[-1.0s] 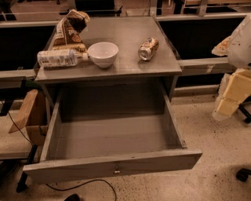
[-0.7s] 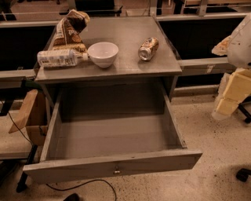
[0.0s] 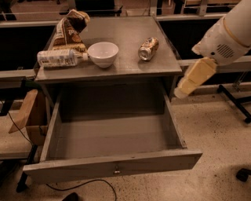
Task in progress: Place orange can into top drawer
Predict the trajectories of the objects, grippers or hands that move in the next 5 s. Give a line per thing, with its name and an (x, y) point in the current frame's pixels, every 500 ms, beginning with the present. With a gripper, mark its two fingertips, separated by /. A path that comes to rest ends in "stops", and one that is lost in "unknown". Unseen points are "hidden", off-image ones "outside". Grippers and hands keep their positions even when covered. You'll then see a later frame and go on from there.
yellow-fingered robot gripper: (178, 95)/(188, 78) (150, 75)/(172, 63) (135, 59)/(165, 51) (125, 48)/(163, 43) (120, 44)/(166, 40) (122, 47)/(165, 42) (124, 48)/(166, 45) (127, 49)/(168, 48) (128, 49)/(169, 50) (132, 52)/(164, 52) (139, 53)/(160, 53)

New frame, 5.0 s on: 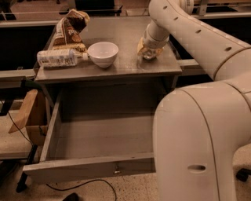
orange can: (150, 48) (159, 42) (169, 38) (174, 43) (177, 49) (175, 50) (177, 55) (169, 68) (151, 94) (131, 107) (120, 107)
yellow-fingered robot gripper: (139, 53)/(160, 53) (149, 47)/(169, 48) (160, 43)/(178, 42) (170, 50)/(182, 44) (175, 57)/(184, 48) (173, 57)/(182, 49) (176, 62)/(184, 54) (169, 77)/(178, 67) (151, 102)/(159, 92) (128, 113)/(140, 105) (115, 114)/(129, 108)

